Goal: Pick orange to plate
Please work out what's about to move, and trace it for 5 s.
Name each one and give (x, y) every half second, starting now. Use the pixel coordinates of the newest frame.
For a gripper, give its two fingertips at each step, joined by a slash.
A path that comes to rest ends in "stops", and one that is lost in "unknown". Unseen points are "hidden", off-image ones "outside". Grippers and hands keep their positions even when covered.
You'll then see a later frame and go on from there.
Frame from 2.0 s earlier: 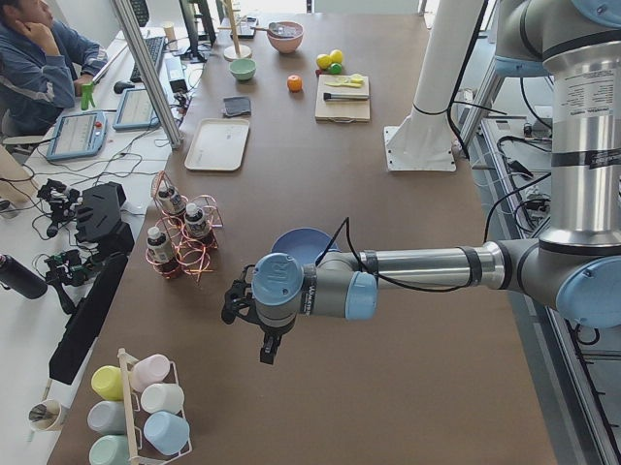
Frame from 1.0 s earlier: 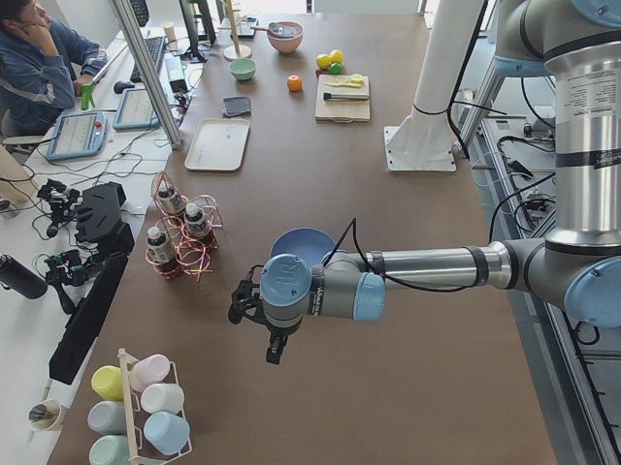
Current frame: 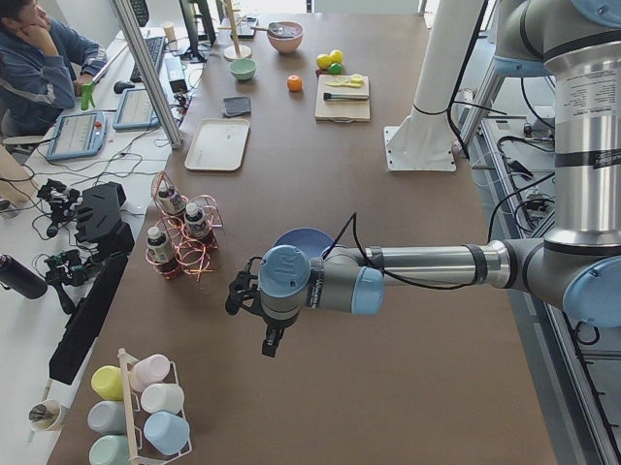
blue plate: (306, 254) (306, 254) (306, 254) (306, 254) (306, 254) (306, 254) (306, 254) (306, 252) (304, 246) (291, 224) (293, 173)
robot's left gripper: (273, 346)/(285, 311) (255, 332)/(271, 299) (248, 322)/(267, 291) (262, 309)/(277, 281) (281, 310)/(288, 281) (290, 304)/(294, 276) (293, 301)/(297, 275) (297, 291)/(300, 277) (296, 277)/(296, 276) (278, 230)/(278, 229) (284, 176)/(284, 175)

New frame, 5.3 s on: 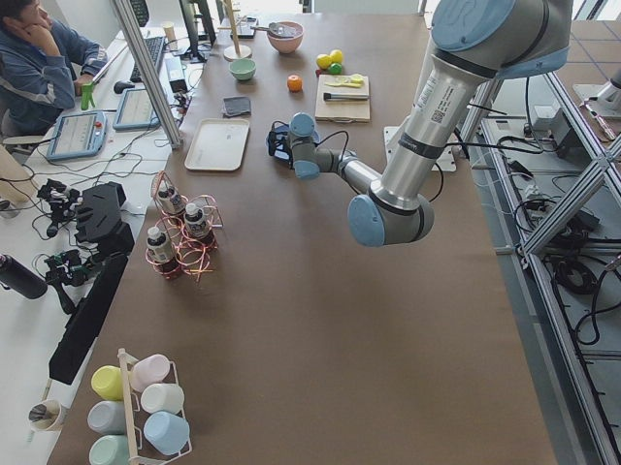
orange: (294, 83) (294, 83) (294, 83) (294, 83) (294, 83) (294, 83) (294, 83) (294, 84) (294, 84) (293, 109) (294, 125)
robot's left gripper: (290, 162)/(290, 161) (289, 165)/(289, 156) (274, 201)/(277, 178) (266, 267)/(275, 239) (258, 313)/(271, 282) stops
robot's right gripper: (302, 10)/(299, 2) (301, 11)/(298, 3) (293, 23)/(292, 16) (287, 53)/(288, 44) (287, 75)/(287, 64) (288, 82)/(288, 72) (288, 86)/(289, 76) (291, 89)/(292, 80) (290, 90)/(291, 81) (285, 114)/(290, 105) (289, 135)/(296, 126)

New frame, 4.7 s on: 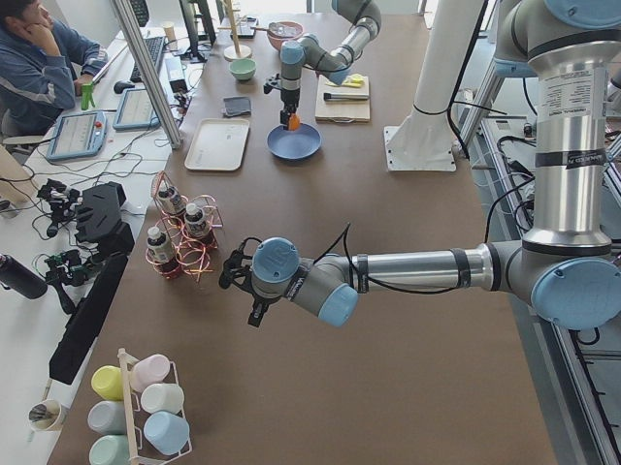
orange: (292, 122) (295, 127) (298, 133) (301, 138) stops
robot's left gripper: (258, 316)/(271, 285) (258, 317)/(271, 285) (259, 317)/(272, 286) (261, 320)/(274, 288) (262, 324)/(274, 292) (260, 330)/(273, 297) (258, 335)/(274, 301) (259, 347)/(275, 311) (270, 362)/(283, 325) stops
robot's right gripper: (285, 127)/(291, 118) (293, 139)/(299, 129) (295, 141)/(300, 130) (283, 130)/(289, 118) (272, 82)/(275, 71) (283, 36)/(282, 25) (298, 14)/(296, 4) (308, 7)/outside (310, 2)/outside stops

